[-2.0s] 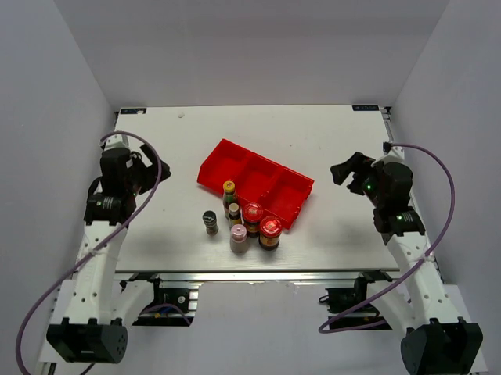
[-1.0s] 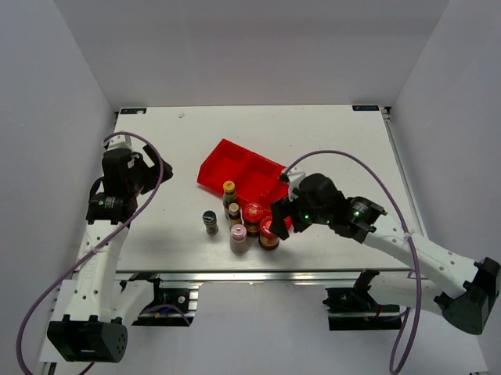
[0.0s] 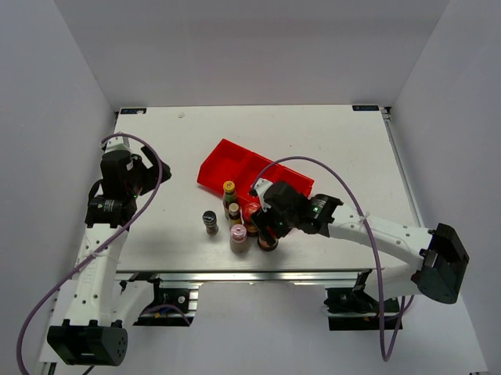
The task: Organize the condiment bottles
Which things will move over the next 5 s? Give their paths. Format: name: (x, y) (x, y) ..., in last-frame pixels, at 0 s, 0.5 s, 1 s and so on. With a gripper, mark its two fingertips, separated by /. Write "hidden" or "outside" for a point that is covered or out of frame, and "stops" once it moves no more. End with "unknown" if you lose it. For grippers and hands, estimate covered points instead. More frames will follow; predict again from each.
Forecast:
red-lidded sauce jar: (268, 234) (270, 234) (279, 201) (287, 180) (289, 177) (289, 179) (289, 179) hidden (289, 179) stops
robot's left gripper: (143, 179)/(166, 167) (143, 179)/(166, 167) (143, 180)/(167, 167) (143, 180)/(167, 167) (144, 180)/(167, 167) (144, 180)/(168, 168) (145, 180)/(168, 168) (148, 181)/(172, 169) (159, 184)/(181, 174) stops
robot's right gripper: (261, 237)/(276, 222) (263, 236)/(278, 221) (269, 211)/(287, 197) (281, 179)/(301, 171) (282, 175)/(301, 169) (282, 174)/(301, 169) (275, 167)/(296, 160) (253, 209)/(270, 193) (243, 222)/(261, 206) (242, 219)/(261, 204) (246, 218)/(262, 206)

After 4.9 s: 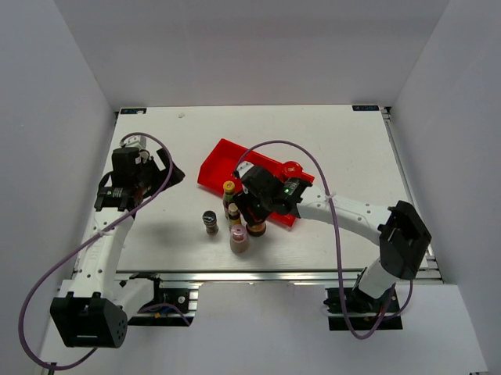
red-lidded sauce jar: (256, 220) (263, 196) (281, 178) (281, 192) (282, 196) stops
robot's left gripper: (160, 184)/(183, 174) (160, 184)/(183, 174) (160, 184)/(183, 174) (161, 184)/(183, 174) (161, 184)/(183, 174) (162, 184)/(184, 175) (164, 187)/(186, 177) (165, 192)/(186, 182) (165, 196)/(186, 186) stops
robot's right gripper: (246, 218)/(262, 206) (253, 196)/(271, 184) (271, 177)/(291, 168) (271, 189)/(289, 181) (272, 191)/(290, 183) (268, 194)/(290, 185) (262, 187)/(284, 175) (223, 196)/(242, 180) (219, 202)/(237, 188) (220, 199)/(236, 188) (223, 197)/(233, 191)

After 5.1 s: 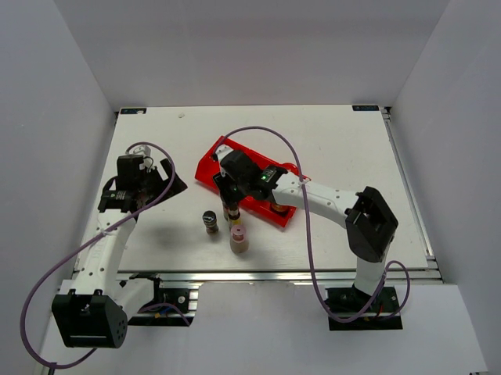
yellow-capped bottle with green label: (230, 201) (231, 190) (234, 159) (259, 147) (258, 156) stops
robot's left gripper: (163, 196)/(185, 186) (163, 199)/(185, 188) (162, 199)/(184, 188) (163, 200)/(185, 189) (163, 201)/(185, 190) (163, 202)/(185, 191) (163, 202)/(185, 191) (164, 201)/(185, 190) (178, 200)/(199, 190) (187, 218)/(209, 207) (185, 220)/(208, 209)
robot's right gripper: (222, 198)/(233, 191) (223, 189)/(234, 181) (226, 154)/(237, 147) (252, 139)/(264, 134) (251, 152)/(262, 147) (252, 154)/(263, 150) (248, 154)/(268, 146) (248, 145)/(270, 135) (226, 208)/(243, 189) (223, 219)/(240, 203) (225, 216)/(237, 206)

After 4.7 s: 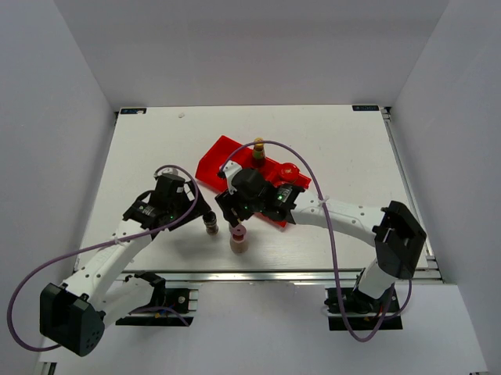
small bottle with yellow label: (235, 218) (233, 218) (236, 212) (244, 185) (249, 171) (247, 178) stops
black-capped spice shaker: (211, 223) (211, 223) (211, 223) (211, 223) (211, 223) (211, 223) (211, 223) (212, 223) (210, 221) (215, 190) (214, 151)
robot's left gripper: (186, 219)/(209, 208) (185, 222)/(207, 211) (184, 223)/(206, 211) (184, 218)/(207, 207) (187, 216)/(210, 207) (190, 217)/(213, 208) (192, 218)/(216, 211) (200, 220)/(223, 216) (203, 219)/(216, 217) (210, 184)/(223, 182) (211, 147)/(223, 145)
robot's right gripper: (225, 217)/(240, 203) (227, 213)/(234, 207) (227, 205)/(234, 199) (236, 169)/(244, 163) (244, 167)/(251, 163) (241, 170)/(248, 167) (234, 173)/(254, 163) (238, 160)/(259, 150) (257, 169)/(280, 159) (266, 168)/(290, 159) (271, 167)/(296, 160)

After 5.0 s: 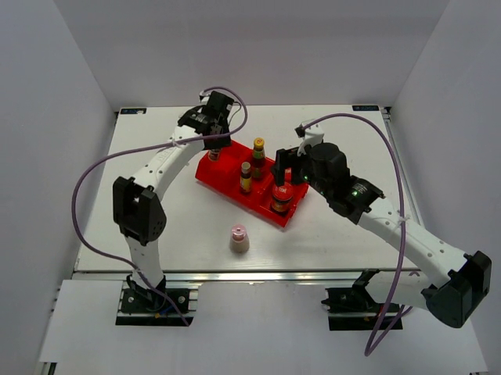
black-capped spice shaker: (214, 150) (223, 148) (227, 148) (226, 148) (226, 148) (226, 148) (226, 148) (226, 148) hidden (226, 148) (226, 148)
pink-capped spice shaker: (239, 239) (239, 239) (239, 239) (239, 239) (239, 239) (239, 239) (239, 239) (236, 231) (225, 175) (218, 139) (220, 148)
robot's left gripper: (211, 146)/(223, 145) (220, 144)/(231, 144) (223, 145)/(234, 144) (218, 146)/(240, 144) (203, 162)/(228, 157) (227, 211)/(253, 212) (227, 231)/(252, 234) (229, 230)/(244, 232) (214, 168)/(230, 167) (208, 134)/(223, 133) (211, 143)/(225, 142)
robot's right gripper: (271, 167)/(296, 160) (273, 167)/(298, 159) (275, 166)/(300, 159) (276, 168)/(301, 161) (283, 170)/(308, 166) (291, 176)/(317, 173) (297, 176)/(323, 174) (299, 176)/(326, 174) (299, 176)/(326, 174) (301, 175)/(328, 173) (304, 175)/(331, 173)

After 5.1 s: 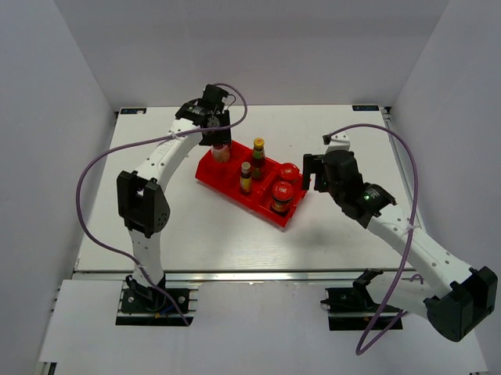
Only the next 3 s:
pink-capped spice shaker: (221, 149) (219, 160) stops
robot's left gripper: (211, 144)/(225, 143) (211, 156)/(225, 156) (211, 156)/(225, 155) (210, 156)/(228, 155) (204, 147)/(228, 144) (154, 179)/(181, 168) (140, 199)/(165, 185)
robot's right gripper: (304, 175)/(331, 173) (305, 175)/(332, 173) (305, 176)/(332, 174) (305, 176)/(332, 173) (305, 175)/(332, 173) (311, 177)/(339, 177) (321, 187)/(348, 189)

